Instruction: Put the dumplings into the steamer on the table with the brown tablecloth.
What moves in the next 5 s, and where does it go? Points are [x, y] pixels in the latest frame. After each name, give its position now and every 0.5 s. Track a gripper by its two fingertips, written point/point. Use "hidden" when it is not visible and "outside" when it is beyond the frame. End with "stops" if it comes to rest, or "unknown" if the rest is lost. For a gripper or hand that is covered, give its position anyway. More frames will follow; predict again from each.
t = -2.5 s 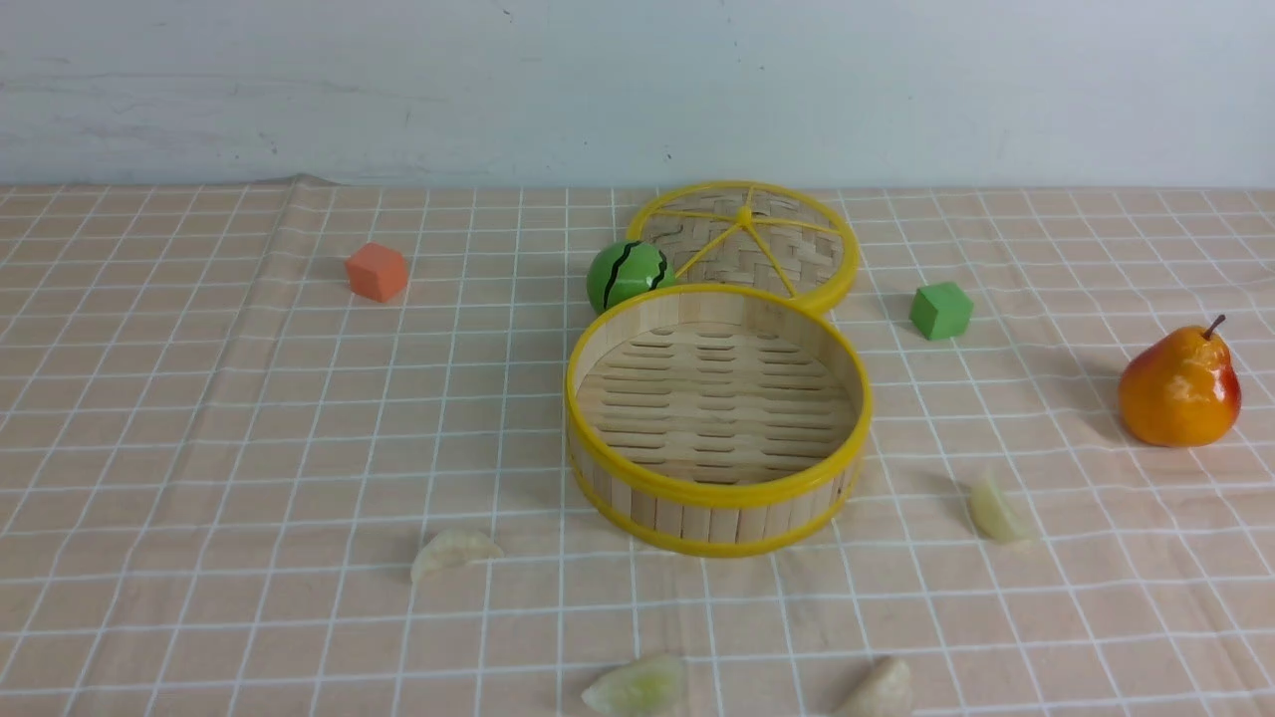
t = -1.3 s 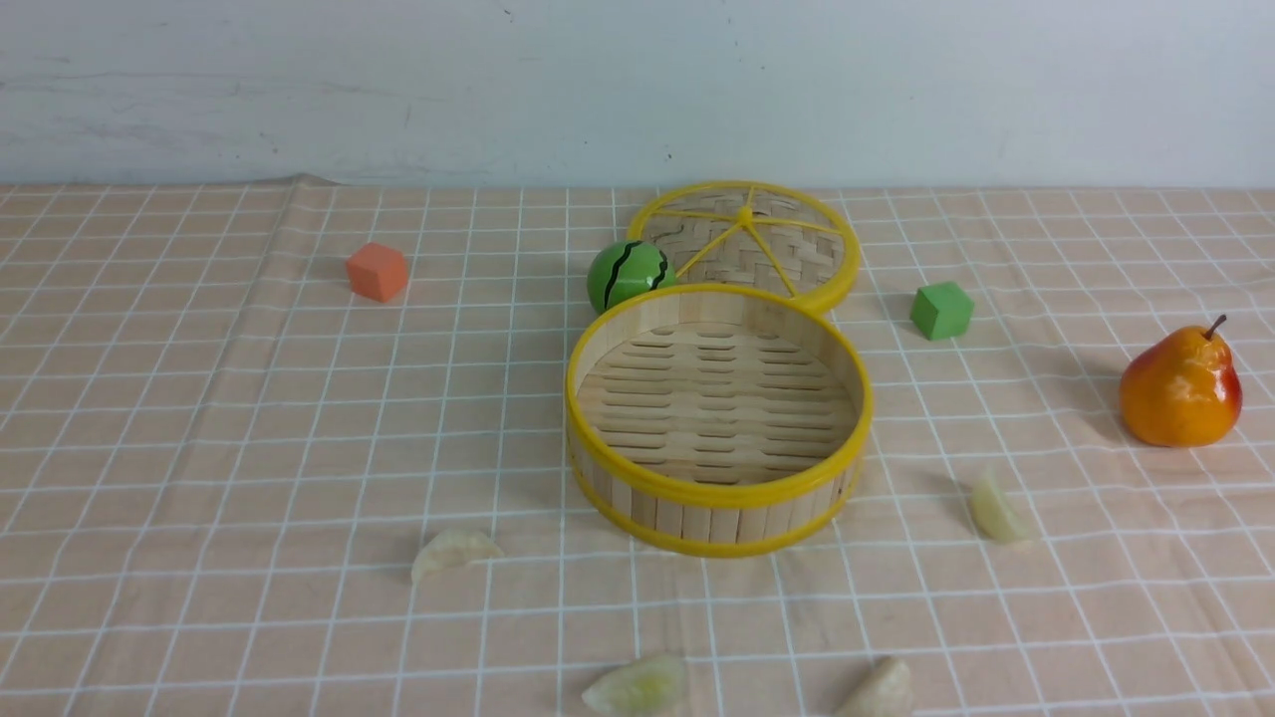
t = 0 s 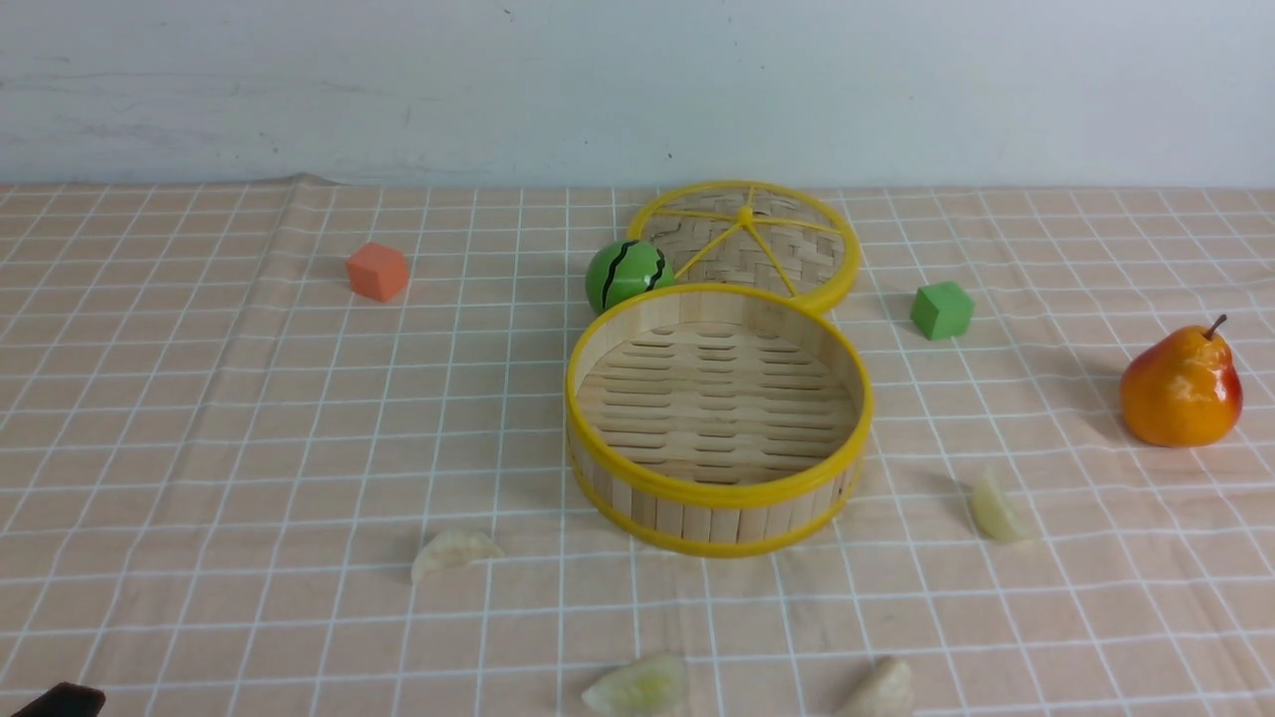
white dumpling: [454, 552] [454, 552] [454, 552] [454, 552] [454, 552] [456, 556] [687, 343] [745, 380] [746, 388] [749, 384] hidden
robot's left gripper: outside/[94, 706] [54, 613]/[54, 613] [211, 640]/[211, 640] [387, 507]/[433, 550] [467, 505]/[514, 561] [453, 538]/[473, 557] [684, 313]/[713, 324] [743, 370]/[769, 377] [720, 315]/[800, 333] [622, 286]/[713, 332] [568, 581]/[642, 654]
robot's right gripper: outside outside outside outside outside outside outside outside outside [1233, 684]/[1241, 670] [1211, 654]/[1220, 638]

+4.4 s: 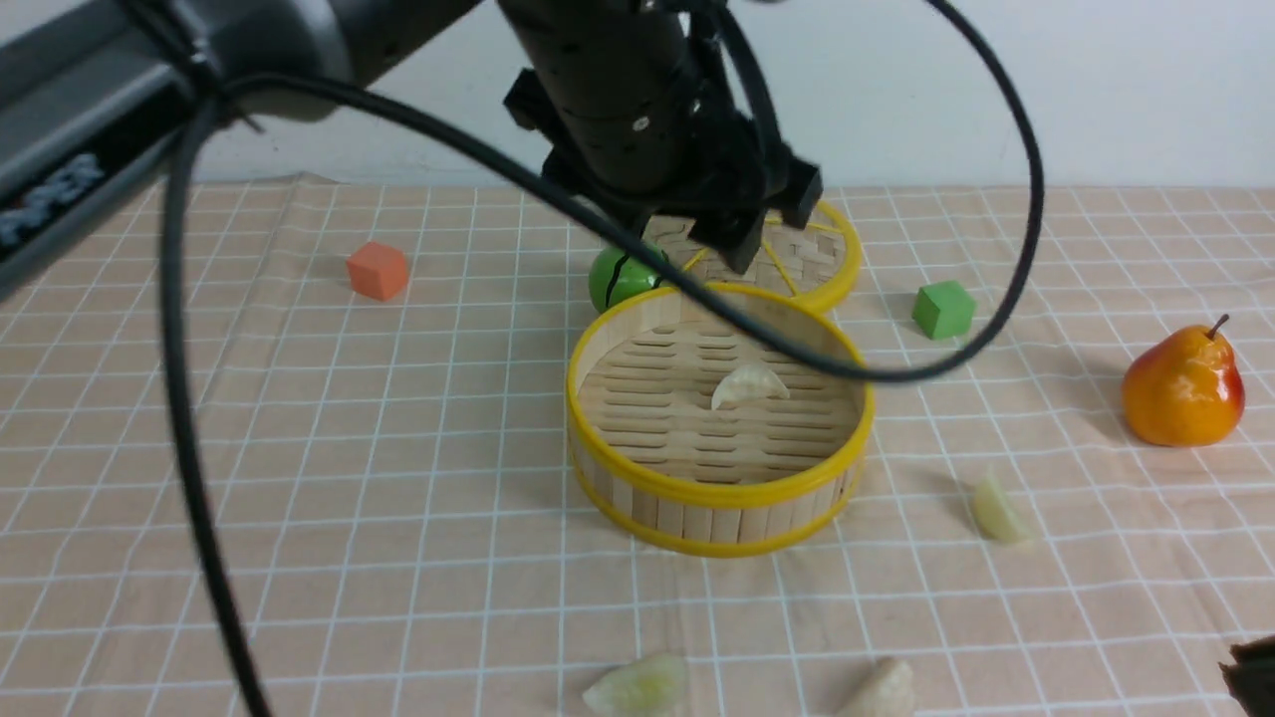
pale green dumpling: [637, 685] [637, 685] [637, 685] [641, 689] [644, 587] [646, 484] [650, 398] [657, 388] stops
white dumpling: [879, 691] [879, 691] [879, 691] [879, 691] [879, 691] [879, 691] [879, 691] [879, 691] [879, 691] [890, 696] [871, 617]
robot's left gripper: [656, 222]/[749, 257] [568, 555]/[643, 629] [600, 606]/[669, 678] [622, 641]/[679, 711] [652, 652]/[690, 688] [629, 348]/[672, 360] [646, 390]/[689, 402] [584, 166]/[661, 177] outside [358, 87]/[358, 87] [328, 96]/[328, 96]
robot's right gripper: [1239, 695]/[1246, 682] [1212, 653]/[1220, 638] [1205, 661]/[1215, 644] [1206, 661]/[1217, 642] [1206, 664]/[1220, 644] [1206, 663]/[1219, 643] [1210, 675]/[1225, 655] [1084, 651]/[1103, 636] [881, 668]/[952, 647] [842, 710]/[936, 702] [878, 686]/[939, 668]

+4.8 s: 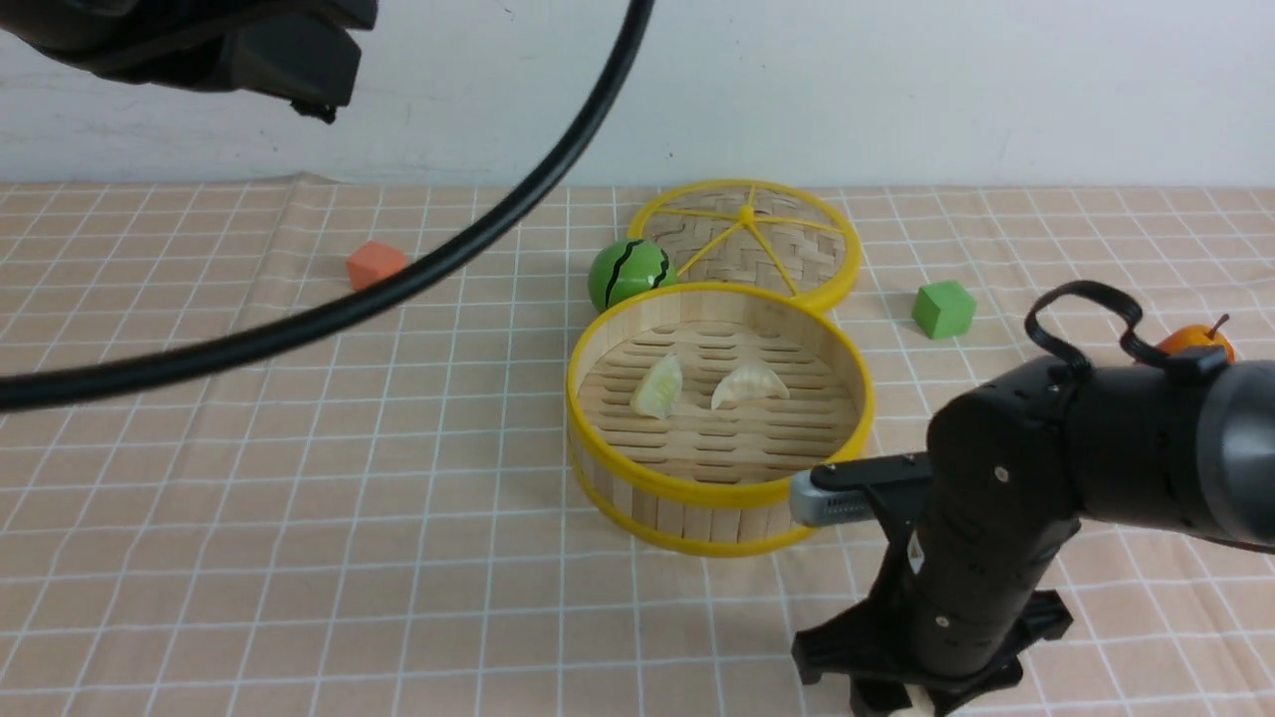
white dumpling: [898, 699] [829, 495] [739, 454] [702, 448] stops
pale green dumpling: hidden [996, 510] [996, 510] [996, 510] [996, 510] [1000, 513] [925, 457] [801, 399] [779, 425] stops
robot's left gripper: [337, 81]/[337, 81] [255, 120]/[255, 120] [43, 330]/[43, 330] [8, 477]/[8, 477] [6, 474]/[6, 474] [6, 474]/[6, 474] outside outside outside outside [43, 715]/outside
robot's right gripper: outside/[921, 708] [822, 521]/[878, 495] [683, 436]/[731, 416] [671, 424]/[741, 392] [991, 435]/[1074, 405] [958, 514]/[1031, 494] [975, 519]/[1011, 509] [758, 392]/[792, 377] [747, 437]/[805, 416] [836, 204]/[898, 187] [1131, 218]/[1131, 218]

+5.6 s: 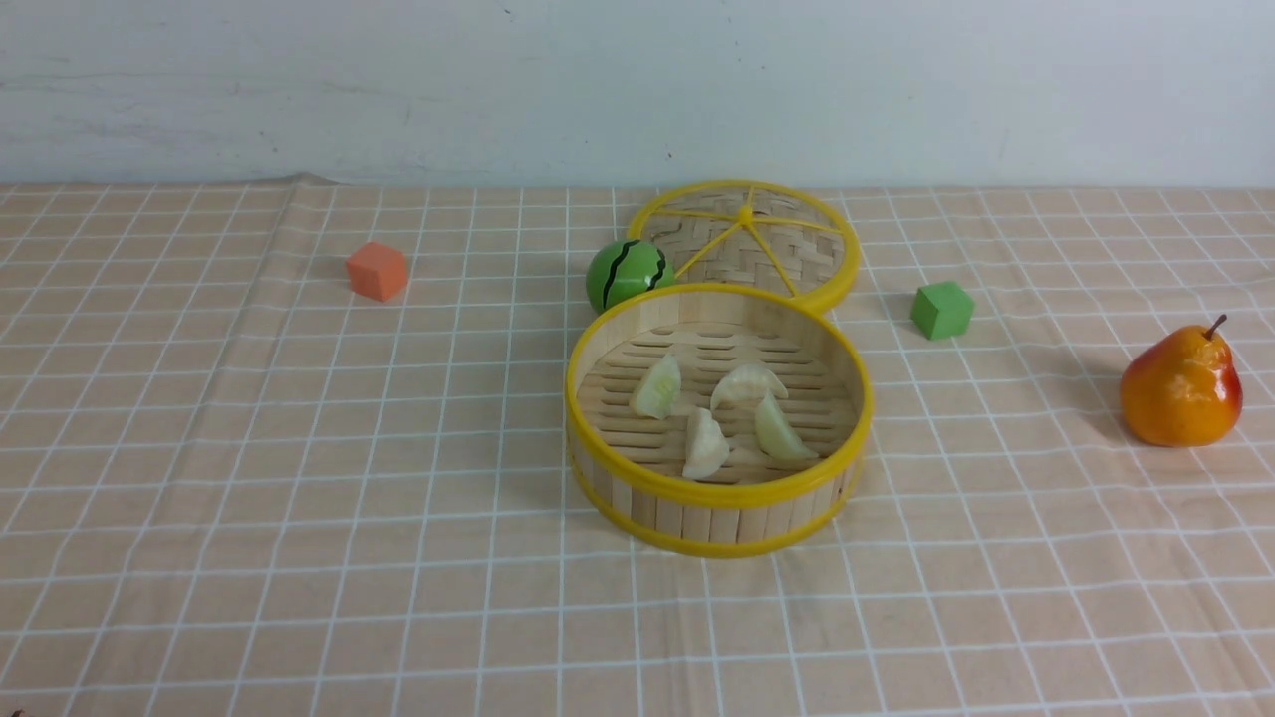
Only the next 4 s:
robot's left gripper: outside outside outside outside outside outside [15, 663]/[15, 663] outside outside

